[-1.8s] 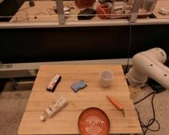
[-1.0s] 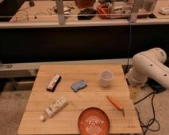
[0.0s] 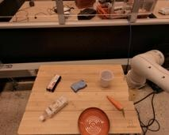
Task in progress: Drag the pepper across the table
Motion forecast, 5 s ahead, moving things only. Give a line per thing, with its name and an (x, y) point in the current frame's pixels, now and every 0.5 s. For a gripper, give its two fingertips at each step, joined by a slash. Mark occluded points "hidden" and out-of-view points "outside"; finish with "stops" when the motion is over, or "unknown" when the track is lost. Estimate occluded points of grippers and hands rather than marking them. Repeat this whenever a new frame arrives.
robot's right gripper: (130, 102)/(124, 82) (129, 103)/(122, 84) (129, 106)/(120, 86) (130, 107)/(120, 88) (130, 108)/(119, 89) (130, 109)/(117, 91) (129, 110)/(116, 92) (128, 111)/(115, 94) (128, 112)/(114, 95) (128, 113)/(114, 97) (128, 116)/(114, 100)

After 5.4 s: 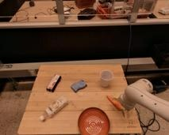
robot's right gripper: (128, 116)/(114, 100) (127, 117)/(113, 101) (127, 117)/(113, 101) (124, 116)/(112, 102) (122, 114)/(114, 105) (117, 109)/(116, 108) (118, 109)/(117, 108) (119, 110)/(118, 109) stops

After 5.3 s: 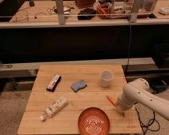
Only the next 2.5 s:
robot's right gripper: (120, 110)/(118, 109) (122, 113)/(114, 102) (122, 115)/(111, 98) (123, 116)/(114, 98) (124, 116)/(116, 98) (124, 116)/(116, 99)

